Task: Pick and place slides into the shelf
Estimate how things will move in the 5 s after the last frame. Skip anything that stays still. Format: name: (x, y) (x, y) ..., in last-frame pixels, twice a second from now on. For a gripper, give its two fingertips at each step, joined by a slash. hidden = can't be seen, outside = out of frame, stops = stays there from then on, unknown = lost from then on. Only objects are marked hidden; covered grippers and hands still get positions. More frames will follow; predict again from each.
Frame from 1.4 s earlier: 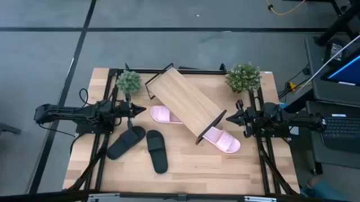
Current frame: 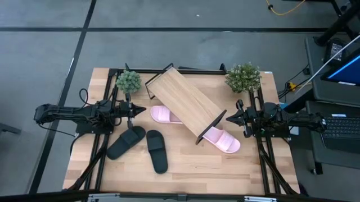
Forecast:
robot's left gripper: (147, 109)/(147, 109) (147, 109)/(147, 109) (147, 109)/(147, 109) (147, 109)/(147, 109) (147, 109)/(147, 109) (147, 109)/(147, 109) (147, 109)/(147, 109) (147, 109)/(147, 109) (147, 109)/(147, 109) (146, 114)/(146, 114) (144, 121)/(144, 121)
robot's right gripper: (227, 120)/(227, 119) (227, 120)/(227, 119) (227, 120)/(227, 119) (227, 120)/(227, 119) (227, 120)/(227, 119) (227, 120)/(227, 119) (227, 120)/(227, 119) (227, 120)/(227, 119) (226, 120)/(226, 119) (229, 122)/(229, 121) (232, 124)/(232, 124)

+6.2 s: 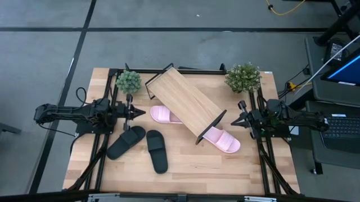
robot's right gripper: (232, 125)/(231, 124) (233, 123)/(233, 122) (233, 124)/(233, 124) (234, 134)/(234, 134) (234, 149)/(234, 149) (230, 149)/(230, 149) (228, 151)/(229, 151) (229, 150)/(229, 150) (228, 149)/(231, 147) (228, 150)/(233, 147) (225, 150)/(230, 147)

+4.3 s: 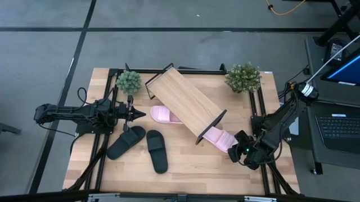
pink slide: (220, 139) (220, 139) (219, 138) (218, 137) (217, 136) (217, 136) (218, 136) (225, 133) (233, 130) (241, 132) (246, 127)
robot's right gripper: (229, 150)/(233, 147) (227, 152)/(231, 149) (224, 148)/(229, 145) (224, 148)/(228, 145) (222, 146)/(227, 143) (222, 146)/(222, 146) (223, 147)/(223, 147) (229, 143)/(230, 143) (237, 143)/(238, 143) (249, 143)/(250, 142) (253, 139)/(253, 138)

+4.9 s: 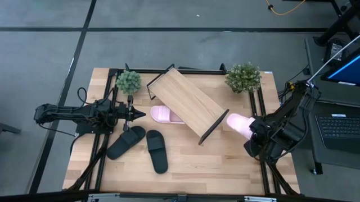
pink slide: (246, 127) (246, 126) (239, 140) (234, 141) (228, 135) (222, 129) (216, 121) (207, 115) (207, 108) stops
robot's right gripper: (253, 139)/(253, 139) (252, 138)/(252, 138) (250, 151)/(250, 151) (247, 153)/(247, 152) (241, 150)/(241, 150) (235, 139)/(235, 139) (229, 130)/(229, 130) (221, 123)/(221, 123) (222, 114)/(222, 114) (223, 112)/(223, 111) (225, 113)/(225, 112)

